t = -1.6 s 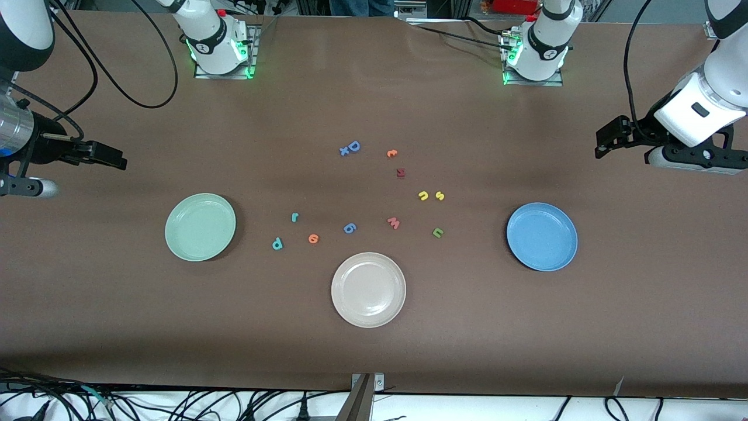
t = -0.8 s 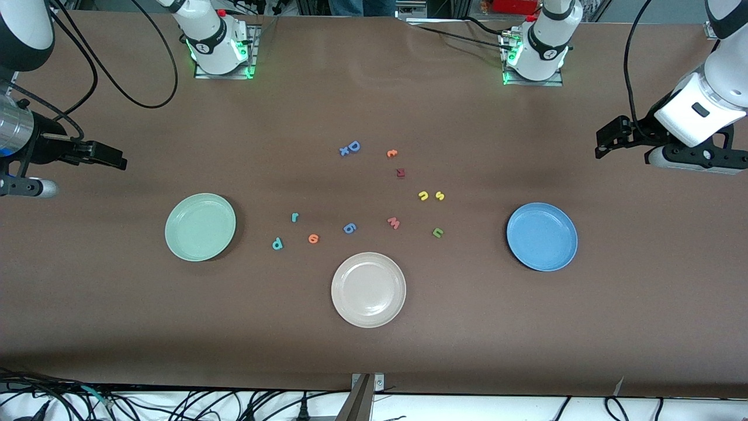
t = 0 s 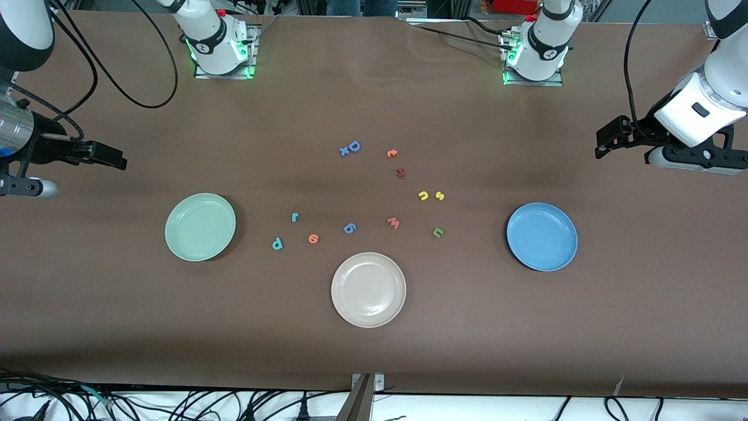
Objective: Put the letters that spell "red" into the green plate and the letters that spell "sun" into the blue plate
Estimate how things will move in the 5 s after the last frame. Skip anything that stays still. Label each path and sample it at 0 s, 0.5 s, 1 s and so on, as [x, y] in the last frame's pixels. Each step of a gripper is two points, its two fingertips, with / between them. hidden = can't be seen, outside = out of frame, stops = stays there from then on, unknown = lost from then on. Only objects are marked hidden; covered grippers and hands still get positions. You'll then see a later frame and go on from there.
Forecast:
robot's left gripper: [597, 154]/[643, 159] [597, 154]/[643, 159] [599, 155]/[644, 160] [558, 171]/[599, 178] [487, 195]/[522, 206] [448, 215]/[480, 227] [427, 224]/[456, 237] [418, 221]/[444, 233] [426, 226]/[441, 234] [430, 230]/[438, 233] [454, 230]/[463, 234]
robot's right gripper: [82, 161]/[124, 165] [82, 161]/[124, 165] [82, 161]/[124, 165] [97, 176]/[138, 180] [163, 213]/[199, 219] [217, 241]/[250, 247] [247, 250]/[277, 258] [258, 244]/[286, 256] [265, 239]/[291, 252] [266, 239]/[289, 252] [271, 242]/[286, 251]

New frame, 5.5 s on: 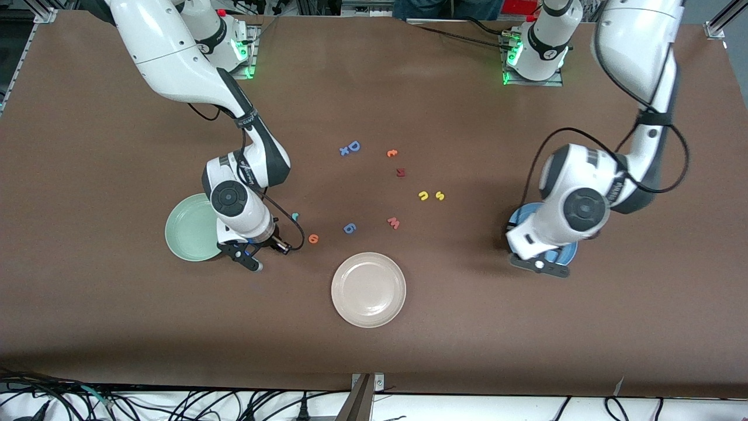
robot's left gripper: [520, 238]/[530, 241] [544, 238]/[553, 240] [543, 237]/[552, 239] [536, 235]/[557, 240] [498, 224]/[528, 234] [465, 197]/[494, 209] [440, 181]/[467, 194] [430, 176]/[456, 190] [431, 180]/[453, 192] [429, 185]/[450, 195] [436, 191]/[443, 195]
robot's right gripper: [274, 244]/[282, 249] [267, 240]/[275, 246] [225, 234]/[235, 238] [201, 227]/[213, 232] [203, 223]/[232, 235] [239, 224]/[265, 238] [271, 224]/[296, 240] [281, 220]/[304, 235] [285, 214]/[307, 227] [291, 214]/[305, 223] [296, 217]/[300, 220]

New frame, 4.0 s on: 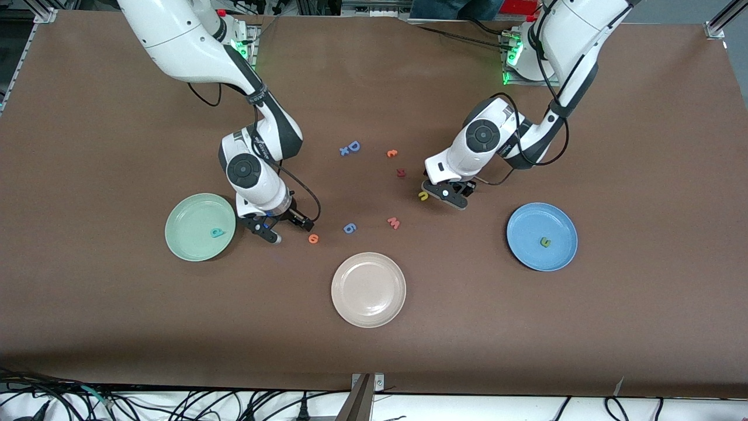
robot's left gripper: [431, 180]/[453, 192] [429, 185]/[450, 195] [436, 191]/[443, 195] [450, 200]/[457, 203] [516, 225]/[524, 230] [530, 224]/[547, 235] [507, 215]/[532, 236] [460, 198]/[486, 216] [418, 176]/[444, 192] [413, 181]/[439, 195] [410, 185]/[431, 196]
robot's right gripper: [286, 213]/[307, 227] [291, 214]/[305, 223] [296, 217]/[300, 220] [273, 217]/[278, 219] [231, 221]/[237, 223] [201, 224]/[214, 226] [218, 217]/[247, 226] [261, 222]/[289, 234] [292, 232]/[319, 246] [297, 231]/[323, 245] [306, 236]/[317, 242]

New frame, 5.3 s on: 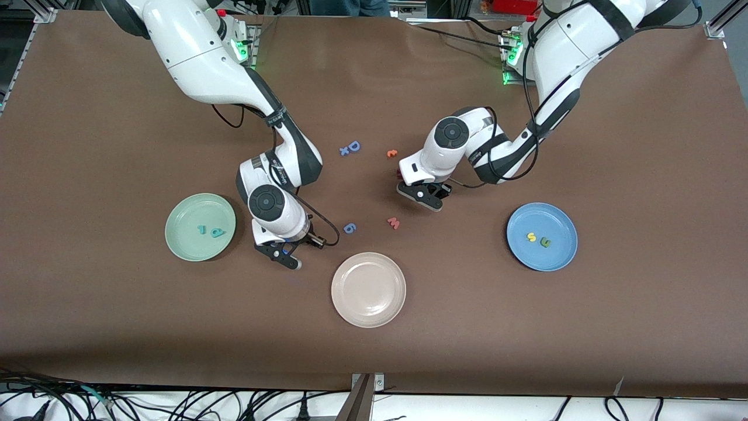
robot's left gripper: [413, 187]/[428, 195] [418, 191]/[427, 196] [428, 199]/[436, 202] [470, 214]/[478, 218] [526, 228]/[534, 235] [550, 220]/[562, 230] [529, 210]/[552, 232] [524, 205]/[554, 227] [527, 192]/[564, 212] [573, 179]/[618, 188] [590, 147]/[637, 154]
robot's right gripper: [307, 238]/[315, 242] [267, 242]/[275, 246] [213, 234]/[222, 236] [184, 227]/[207, 233] [152, 199]/[189, 206] [133, 177]/[173, 182] [111, 155]/[154, 161] [102, 150]/[146, 156] [97, 157]/[141, 163] [92, 159]/[136, 164] [86, 159]/[130, 164]

